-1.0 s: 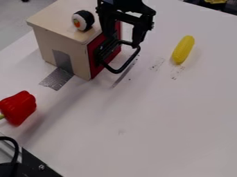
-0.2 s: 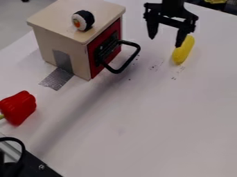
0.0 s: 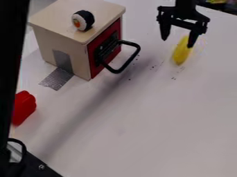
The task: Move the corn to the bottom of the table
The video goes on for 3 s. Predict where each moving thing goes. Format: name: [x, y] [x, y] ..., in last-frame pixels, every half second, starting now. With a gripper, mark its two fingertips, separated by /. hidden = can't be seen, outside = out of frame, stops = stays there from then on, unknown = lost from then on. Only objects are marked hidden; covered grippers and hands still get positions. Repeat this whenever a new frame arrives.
yellow toy corn: [183, 50] [183, 50] [180, 48] [164, 54] [133, 70] [88, 112] [78, 130]
black robot gripper: [164, 40]/[190, 48] [166, 46]/[190, 53] [167, 55]/[184, 60] [151, 62]/[169, 67] [120, 76]/[139, 85] [71, 121]/[88, 132] [55, 136]/[78, 150]

